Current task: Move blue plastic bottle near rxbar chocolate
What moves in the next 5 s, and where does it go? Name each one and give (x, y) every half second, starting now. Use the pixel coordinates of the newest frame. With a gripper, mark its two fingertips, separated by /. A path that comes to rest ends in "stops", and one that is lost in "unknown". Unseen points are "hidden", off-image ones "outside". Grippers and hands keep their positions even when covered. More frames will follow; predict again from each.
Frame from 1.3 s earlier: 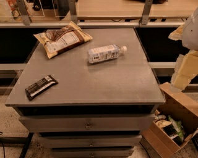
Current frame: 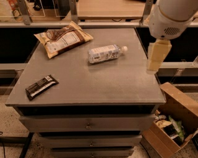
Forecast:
clear plastic bottle: (106, 54) (106, 54) (106, 54) (106, 54) (106, 54) (104, 56) (103, 56) (99, 58) (91, 69) (83, 73) (76, 77)
robot gripper with yellow fingers: (151, 73)/(145, 23) (138, 66)/(130, 25) (128, 64)/(120, 29) (119, 65)/(114, 36) (114, 66)/(111, 45) (110, 63)/(110, 50) (109, 62)/(108, 51) (107, 64)/(105, 53) (100, 75)/(97, 63) (93, 80)/(89, 67) (86, 84)/(81, 72)

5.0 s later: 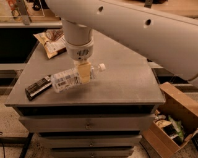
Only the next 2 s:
clear plastic bottle: (76, 77) (70, 77) (67, 73) (67, 76) (73, 88)
robot gripper with yellow fingers: (86, 84)/(81, 72) (80, 84)/(76, 71) (76, 81)/(73, 68) (75, 82)/(72, 68) (79, 91)/(76, 72)

